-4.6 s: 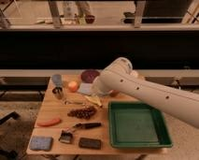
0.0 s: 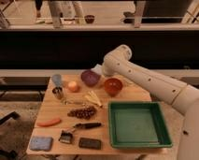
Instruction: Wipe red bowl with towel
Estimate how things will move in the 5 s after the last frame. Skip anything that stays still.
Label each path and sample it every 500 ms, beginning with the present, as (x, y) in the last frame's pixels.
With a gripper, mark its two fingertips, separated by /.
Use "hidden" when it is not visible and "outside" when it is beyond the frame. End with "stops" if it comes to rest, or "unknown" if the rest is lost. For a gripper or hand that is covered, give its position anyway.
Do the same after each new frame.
light gray towel: (100, 69) (100, 70) (101, 73) (107, 74) (112, 75) (112, 76) (112, 78) (112, 80) (112, 83) (111, 86) (112, 89)
robot's right gripper: (102, 75)/(102, 73) (102, 74)/(102, 73) (104, 77)/(104, 76) (108, 78)/(108, 77) (114, 78)/(114, 77) (113, 80)/(113, 79) (113, 80)/(113, 79) (112, 82)/(112, 81) (113, 84)/(113, 83) (113, 90)/(113, 89) (114, 92)/(114, 91)

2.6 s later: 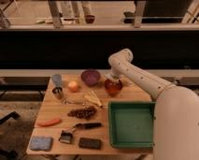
light gray towel: (112, 77) (112, 78) (112, 80) (112, 83) (111, 87) (113, 88) (116, 86) (115, 84) (114, 83) (110, 85) (109, 87)
robot's right gripper: (113, 80)/(113, 79) (113, 81)/(113, 80) (112, 83)/(112, 82) (113, 85)/(113, 84) (112, 91)/(112, 90) (115, 91)/(115, 90) (120, 87)/(121, 86) (119, 86)/(119, 85) (113, 83)/(113, 82) (110, 86)/(110, 85) (109, 90)/(109, 89)

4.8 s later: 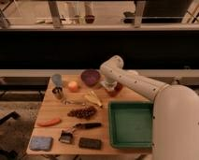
light gray towel: (109, 86) (110, 88) (111, 89) (110, 86) (107, 84) (107, 83) (107, 83) (107, 85) (107, 86) (109, 87) (112, 87)
robot's right gripper: (109, 89)/(109, 88) (111, 91)/(111, 90) (113, 91)/(113, 90) (113, 88)/(113, 86) (108, 86)/(108, 85) (107, 86)/(107, 85) (107, 86)/(108, 85) (108, 87)/(108, 86) (108, 89)/(108, 88) (110, 90)/(110, 89) (113, 90)/(113, 89)

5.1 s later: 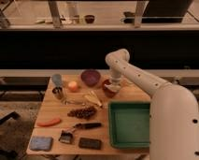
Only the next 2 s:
light gray towel: (113, 87) (113, 86) (110, 84) (106, 86) (107, 85)
robot's right gripper: (114, 90)/(114, 89) (114, 88)/(114, 87) (110, 86)/(110, 85) (105, 88)/(105, 87) (106, 88)/(107, 87)

